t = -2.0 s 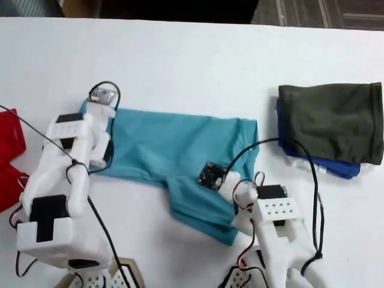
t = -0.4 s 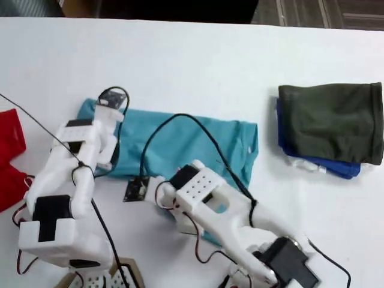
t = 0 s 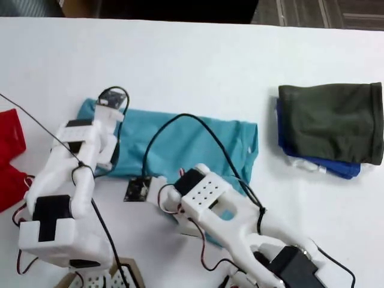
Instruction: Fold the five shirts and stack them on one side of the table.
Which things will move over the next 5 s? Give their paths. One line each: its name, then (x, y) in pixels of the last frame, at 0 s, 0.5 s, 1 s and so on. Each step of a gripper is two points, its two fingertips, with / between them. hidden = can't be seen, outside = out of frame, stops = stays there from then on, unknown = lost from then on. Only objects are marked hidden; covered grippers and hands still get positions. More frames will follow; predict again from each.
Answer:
right gripper: (185, 217)/(190, 199) (181, 212)/(187, 194) (179, 200)/(185, 182) (183, 214)/(188, 199) (185, 222)/(188, 211) (187, 217)/(190, 210) (190, 206)/(193, 199) (191, 199)/(195, 189) (191, 200)/(195, 187) (189, 210)/(194, 196) (188, 221)/(193, 205)

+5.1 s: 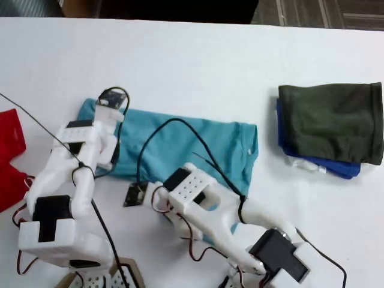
teal shirt: (173, 160) (173, 160) (173, 160) (173, 159) (170, 155) (167, 151) stops
left gripper: (102, 154)/(109, 156) (102, 154)/(109, 156) (102, 154)/(109, 156) (102, 154)/(109, 156) (102, 154)/(109, 156) (102, 154)/(109, 156) (102, 154)/(109, 156) (102, 154)/(109, 156) (102, 154)/(109, 156) (102, 154)/(109, 156) (90, 138)/(97, 141)
right gripper: (188, 223)/(193, 207) (185, 225)/(189, 215) (187, 223)/(189, 217) (188, 217)/(190, 212) (201, 187)/(204, 182) (210, 160)/(213, 155) (208, 145)/(211, 140) (209, 131)/(215, 125) (229, 130)/(236, 123) (251, 163)/(256, 158) (251, 190)/(255, 187)

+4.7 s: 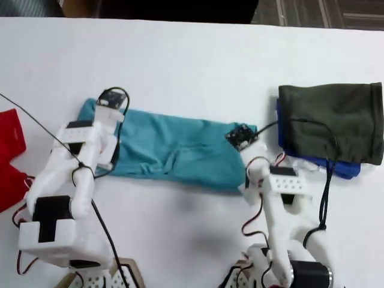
teal shirt: (164, 149) (164, 149) (164, 149) (164, 149) (164, 149) (160, 148) (149, 147) (138, 146) (156, 146) (177, 148) (179, 149)
left gripper: (102, 154)/(109, 156) (83, 128)/(90, 131) (73, 141)/(81, 143) (77, 139)/(84, 141) (79, 138)/(86, 140) (75, 137)/(81, 139) (64, 135)/(70, 137) (53, 132)/(58, 134) (116, 131)/(121, 134) (183, 131)/(188, 134) (187, 124)/(198, 130)
right gripper: (251, 190)/(256, 186) (250, 191)/(254, 187) (250, 191)/(254, 187) (250, 191)/(254, 187) (250, 191)/(254, 187) (252, 192)/(256, 188) (255, 194)/(260, 190) (259, 196)/(264, 193) (264, 200)/(269, 197) (269, 203)/(274, 201) (268, 202)/(273, 201)

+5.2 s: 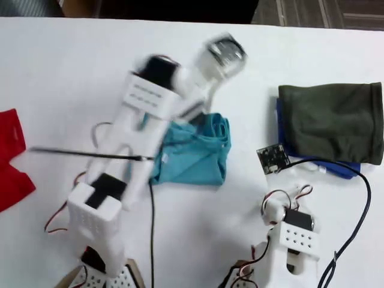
teal shirt: (179, 149) (179, 149) (179, 149) (179, 149) (179, 149) (179, 149) (186, 152) (193, 154) (190, 154) (187, 154) (187, 153)
left gripper: (185, 119)/(201, 127) (42, 108)/(52, 110) (19, 174)/(26, 175) (29, 190)/(36, 189) stops
right gripper: (268, 202)/(273, 200) (249, 179)/(255, 176) (205, 139)/(215, 130) (181, 139)/(195, 126) (180, 153)/(191, 140) (162, 148)/(170, 138) (178, 150)/(183, 143) (197, 151)/(200, 146) (179, 148)/(182, 143) (156, 144)/(160, 138) (157, 129)/(161, 123)

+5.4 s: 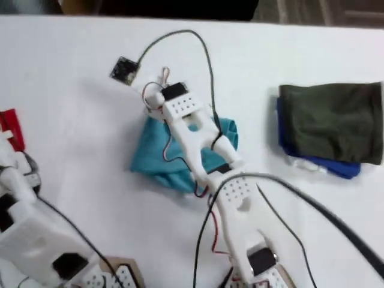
right gripper: (158, 117)/(163, 112) (159, 115)/(165, 108) (174, 137)/(180, 129) (176, 137)/(183, 128) (188, 142)/(194, 134) (208, 152)/(213, 146) (209, 145)/(215, 139) (204, 145)/(211, 139) (208, 156)/(213, 150) (207, 175)/(212, 169) (201, 188)/(206, 183)

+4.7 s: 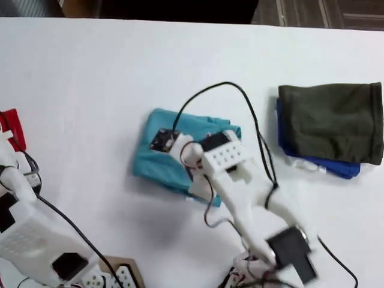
teal shirt: (187, 157) (187, 157) (188, 157) (189, 158) (188, 158) (188, 158) (188, 158) (188, 158) (188, 153) (188, 147) (187, 143)
right gripper: (202, 187)/(207, 182) (200, 189)/(205, 183) (204, 192)/(209, 187) (223, 158)/(228, 152) (220, 130)/(230, 123) (214, 127)/(227, 119) (213, 130)/(227, 122) (214, 131)/(222, 125) (212, 124)/(216, 120) (205, 115)/(210, 111) (201, 112)/(206, 108)

